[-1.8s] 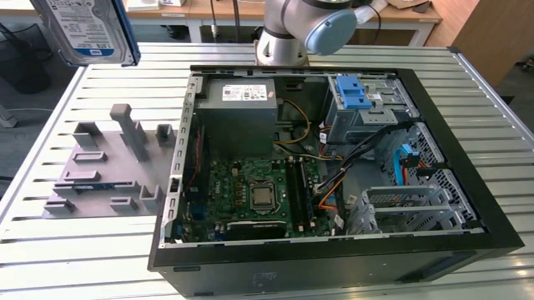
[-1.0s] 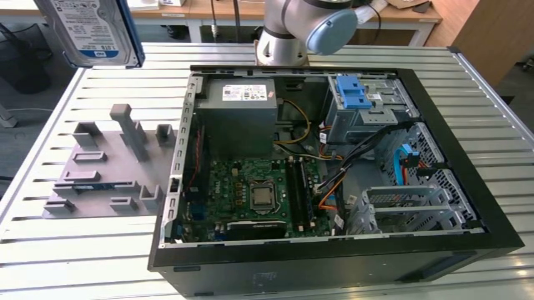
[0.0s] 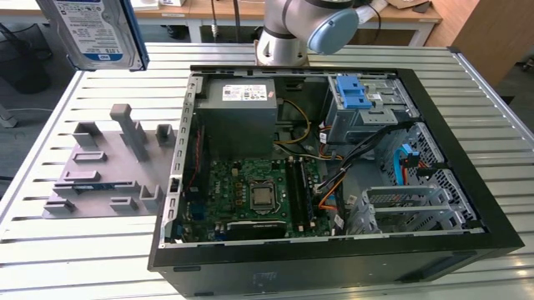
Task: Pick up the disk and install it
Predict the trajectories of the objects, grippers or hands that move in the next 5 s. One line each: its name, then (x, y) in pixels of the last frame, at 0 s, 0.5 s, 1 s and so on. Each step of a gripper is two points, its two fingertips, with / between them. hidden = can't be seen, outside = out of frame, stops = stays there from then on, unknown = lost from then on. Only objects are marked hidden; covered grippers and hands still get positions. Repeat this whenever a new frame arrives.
hard disk in blue caddy: (93, 18) (96, 20) (99, 21) (103, 22) (108, 23) (111, 25) (114, 26) (117, 28) (120, 29) (124, 31) (127, 32)
gripper: outside outside outside/(56, 0) outside/(61, 1) outside/(66, 2) outside/(70, 4) outside/(73, 5) outside/(77, 7) outside/(81, 8) outside/(84, 9) (96, 1)/(88, 11)

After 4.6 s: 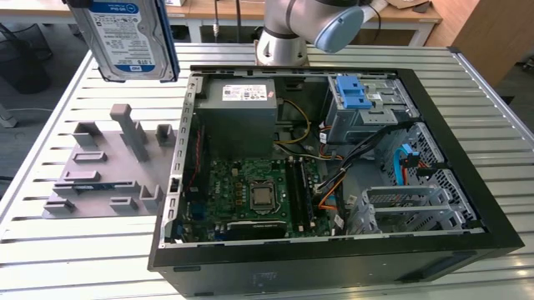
hard disk in blue caddy: (124, 31) (128, 32) (132, 34) (135, 35) (138, 36) (138, 36) (139, 36) (143, 37) (147, 39) (152, 41) (158, 43)
gripper: outside/(85, 10) (97, 1)/(89, 11) (101, 2)/(93, 13) (105, 3)/(98, 14) (107, 4)/(100, 14) (107, 4)/(100, 14) (108, 4)/(101, 15) (112, 5)/(104, 16) (116, 7)/(109, 18) (121, 8)/(115, 19) (126, 10)/(120, 21)

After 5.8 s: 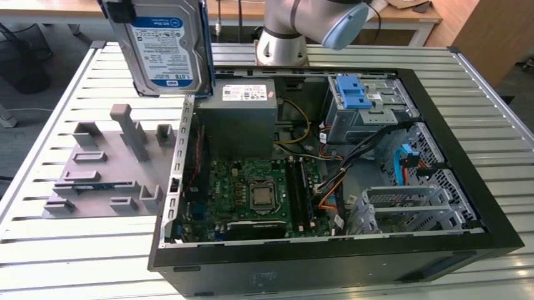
hard disk in blue caddy: (164, 45) (169, 46) (172, 48) (175, 48) (176, 48) (177, 48) (180, 49) (186, 49) (193, 49) (201, 50) (209, 50)
gripper: (133, 12)/(126, 24) (137, 14)/(131, 26) (142, 16)/(137, 27) (145, 16)/(139, 28) (145, 16)/(139, 28) (146, 16)/(140, 28) (149, 16)/(144, 28) (156, 16)/(151, 28) (164, 17)/(159, 28) (172, 17)/(168, 29) (180, 17)/(177, 29)

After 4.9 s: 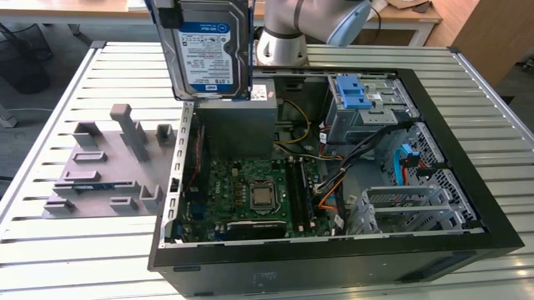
hard disk in blue caddy: (207, 50) (216, 51) (223, 51) (231, 51) (240, 52) (248, 52) (255, 53) (263, 53) (271, 54) (277, 54) (283, 54)
gripper: (179, 17)/(175, 29) (187, 18)/(184, 30) (195, 18)/(192, 30) (204, 19)/(201, 31) (212, 20)/(210, 31) (221, 20)/(219, 32) (229, 20)/(228, 32) (237, 21)/(237, 33) (244, 21)/(244, 33) (252, 22)/(252, 33) (259, 22)/(259, 34)

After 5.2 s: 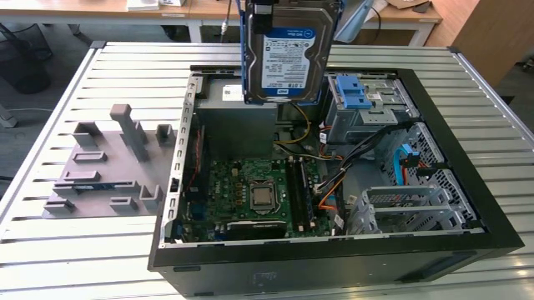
hard disk in blue caddy: (286, 54) (295, 55) (302, 55) (305, 55) (307, 56) (309, 57) (310, 58) (310, 59) (310, 59) stops
gripper: (261, 22)/(262, 34) (269, 22)/(270, 34) (277, 23)/(278, 34) (282, 23)/(284, 35) (283, 23)/(285, 35) (285, 26)/(287, 38) (285, 26)/(287, 38) (285, 26)/(287, 38) (285, 27)/(287, 40) stops

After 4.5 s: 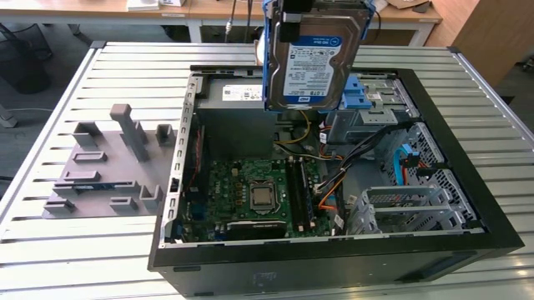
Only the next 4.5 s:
hard disk in blue caddy: (310, 61) (311, 63) (312, 66) (313, 69) (314, 74) (315, 78) (317, 82) (317, 82) (318, 84) (319, 88)
gripper: (285, 29)/(287, 41) (286, 30)/(288, 43) (286, 33)/(288, 46) (287, 36)/(289, 50) (288, 40)/(290, 54) (289, 46)/(292, 60) (290, 49)/(292, 64) (290, 49)/(292, 64) (290, 50)/(293, 65) (291, 54)/(293, 69)

